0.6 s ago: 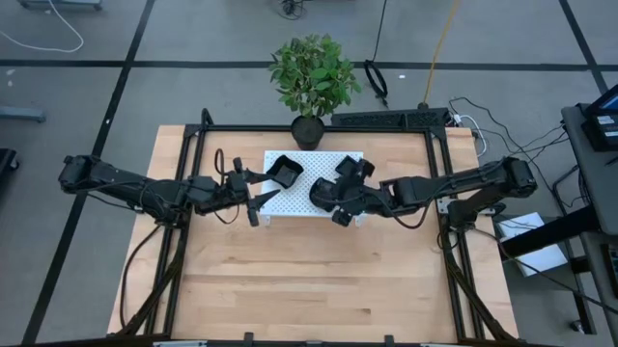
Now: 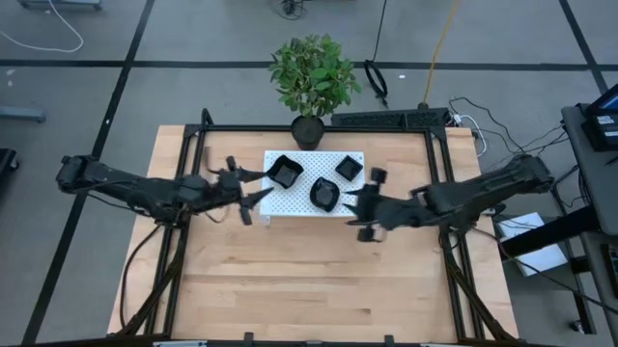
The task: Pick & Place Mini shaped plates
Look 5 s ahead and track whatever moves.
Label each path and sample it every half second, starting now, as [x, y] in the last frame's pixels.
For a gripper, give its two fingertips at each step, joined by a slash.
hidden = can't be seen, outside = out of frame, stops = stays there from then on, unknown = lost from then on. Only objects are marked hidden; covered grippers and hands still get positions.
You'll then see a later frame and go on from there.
robot's left gripper: [271, 174]/[275, 188] [242, 180]/[243, 195] [242, 181]/[244, 196] [250, 193]/[251, 207] [245, 197]/[246, 210] stops
robot's right gripper: [342, 202]/[344, 193] [387, 194]/[389, 186] [387, 209]/[388, 202] [385, 215]/[385, 208] [391, 219]/[390, 211] [395, 235]/[392, 227] stops

